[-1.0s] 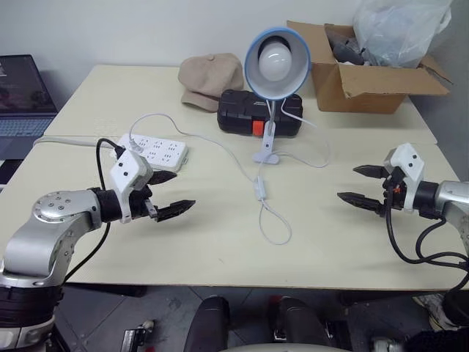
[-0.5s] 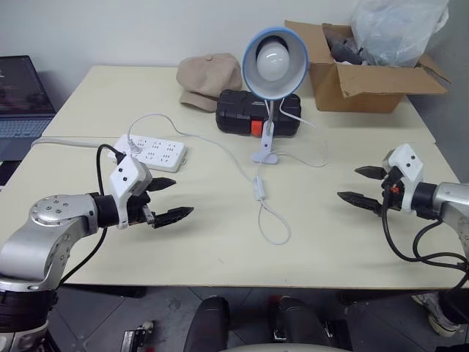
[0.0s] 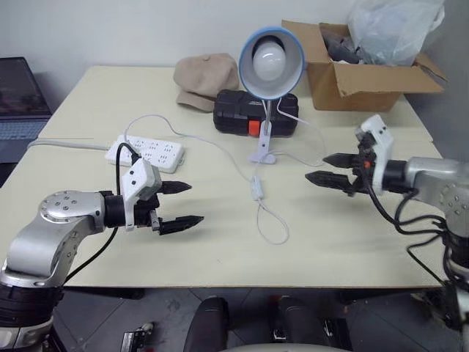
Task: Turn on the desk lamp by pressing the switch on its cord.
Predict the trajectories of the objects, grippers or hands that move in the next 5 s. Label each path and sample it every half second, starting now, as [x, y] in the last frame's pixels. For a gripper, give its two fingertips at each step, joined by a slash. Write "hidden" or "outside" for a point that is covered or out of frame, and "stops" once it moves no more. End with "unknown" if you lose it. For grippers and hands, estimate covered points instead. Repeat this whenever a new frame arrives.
white inline cord switch: [259, 188] [259, 188] [258, 188] [257, 188] [255, 188] [260, 174] [269, 155] [264, 150] [262, 160] stops
left gripper: [192, 187]/[204, 218] [202, 197]/[211, 228] [204, 198]/[213, 230] [204, 199]/[214, 231] [203, 199]/[213, 230] [203, 185]/[214, 216] [225, 146]/[239, 172] [254, 155]/[265, 169] [259, 153]/[267, 161] [262, 161]/[271, 166] [264, 162]/[271, 166]
right gripper: [322, 159]/[305, 175] [262, 172]/[259, 175] [253, 175]/[249, 178] [247, 176]/[244, 179] [249, 175]/[248, 177] [255, 160]/[253, 162] [266, 139]/[265, 140] [261, 132]/[259, 131] [257, 141]/[255, 140] stops

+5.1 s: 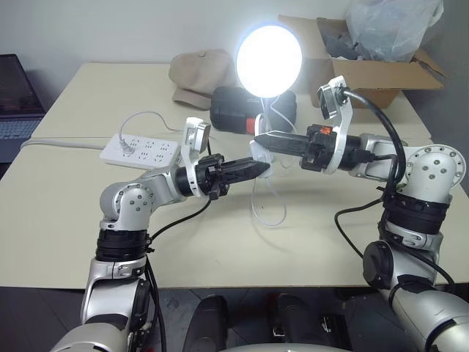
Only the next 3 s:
white inline cord switch: [262, 158] [268, 166] [277, 174] [287, 183] [282, 183] [271, 184] [263, 185]
left gripper: [264, 163]/[270, 166] [257, 174]/[263, 185] [248, 188]/[255, 210] [240, 203]/[247, 234] [231, 186]/[240, 216] [221, 168]/[233, 198] [202, 147]/[216, 177]
right gripper: [256, 139]/[254, 139] [265, 148]/[262, 148] [275, 159]/[273, 159] [285, 169]/[283, 170] [290, 163]/[284, 167] [291, 157]/[281, 164] [296, 153]/[282, 166]

